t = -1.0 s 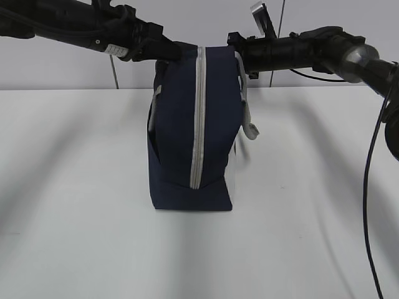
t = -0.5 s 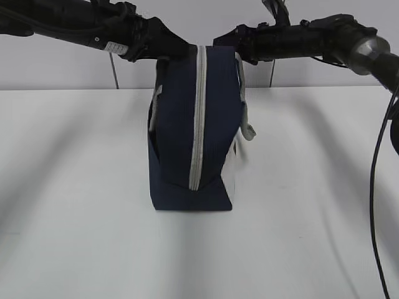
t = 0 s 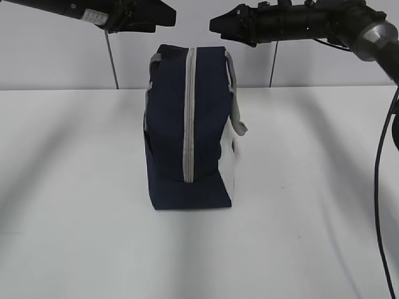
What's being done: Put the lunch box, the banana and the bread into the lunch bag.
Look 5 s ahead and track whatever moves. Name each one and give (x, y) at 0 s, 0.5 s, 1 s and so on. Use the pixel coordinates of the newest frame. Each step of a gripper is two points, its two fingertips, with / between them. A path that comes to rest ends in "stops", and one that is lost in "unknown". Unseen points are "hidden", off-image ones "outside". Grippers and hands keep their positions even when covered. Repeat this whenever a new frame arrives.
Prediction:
robot's left gripper: (157, 27)/(172, 20) (130, 43)/(146, 37) (109, 61)/(126, 58) (95, 71)/(114, 66) (60, 97)/(81, 93) outside outside outside outside stops
robot's right gripper: (213, 25)/(222, 31) (210, 10)/(218, 17) outside outside (279, 11)/(293, 27) (308, 43)/(325, 57) (340, 63)/(359, 77) (379, 76)/(398, 90) outside outside outside

